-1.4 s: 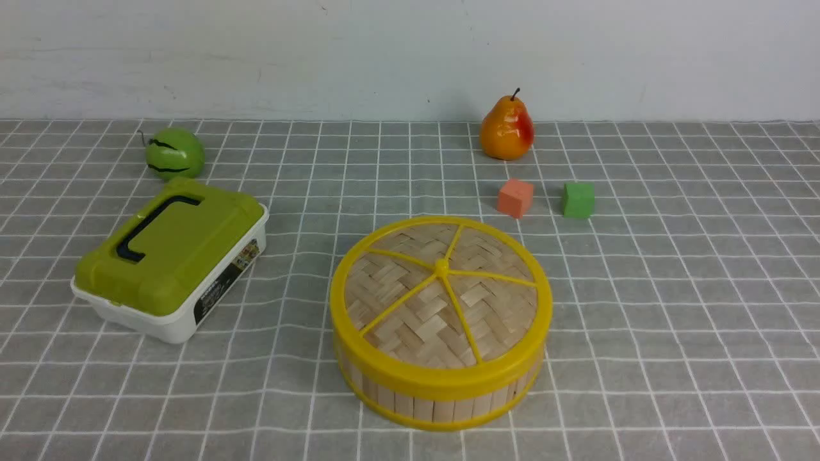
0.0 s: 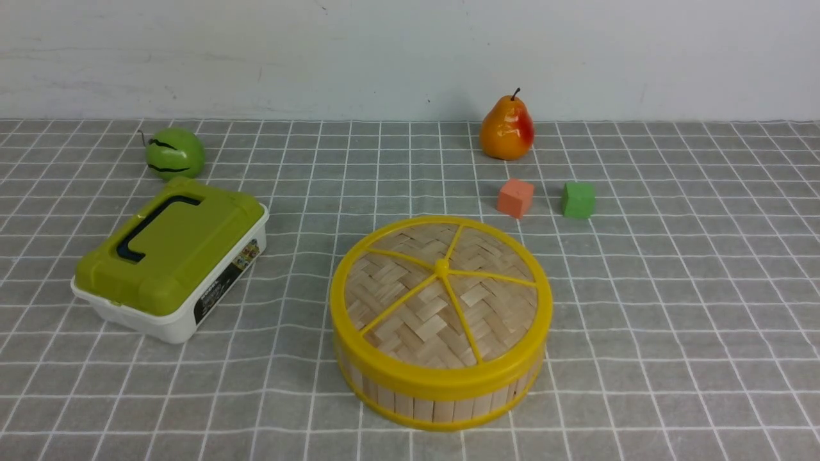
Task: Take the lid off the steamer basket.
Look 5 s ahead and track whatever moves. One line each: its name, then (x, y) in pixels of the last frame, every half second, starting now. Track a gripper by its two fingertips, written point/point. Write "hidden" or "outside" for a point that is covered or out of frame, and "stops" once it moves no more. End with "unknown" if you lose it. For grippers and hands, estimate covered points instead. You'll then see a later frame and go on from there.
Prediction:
yellow-rimmed woven bamboo steamer lid: (442, 301) (442, 301) (442, 301) (442, 301) (442, 301) (442, 301) (442, 301) (442, 301) (442, 301) (436, 288) (475, 136)
robot's right gripper: outside outside outside outside (807, 455)/(814, 455) outside (569, 192)/(575, 187) (434, 264)/(471, 238) (432, 284)/(455, 267) (437, 268)/(444, 262) (485, 104)/(494, 98)

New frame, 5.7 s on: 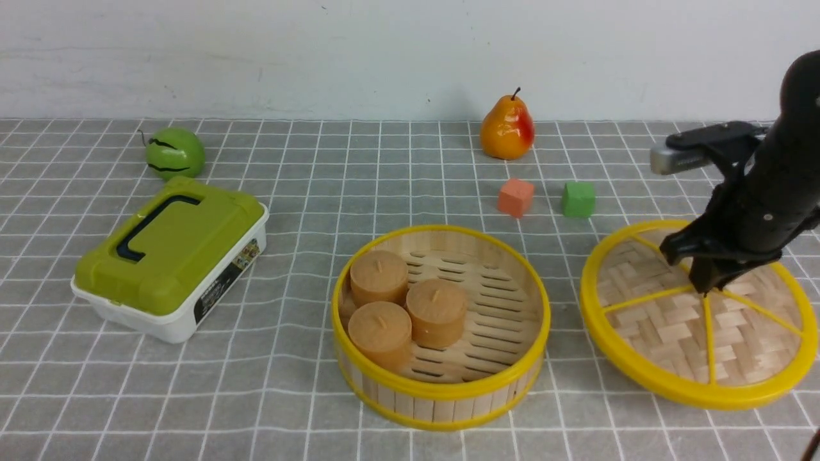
yellow-rimmed woven bamboo steamer lid: (700, 312) (688, 323) (677, 334) stops
robot's right gripper: (700, 279)/(709, 276) (660, 308)/(691, 301) (781, 158)/outside outside outside outside outside outside stops

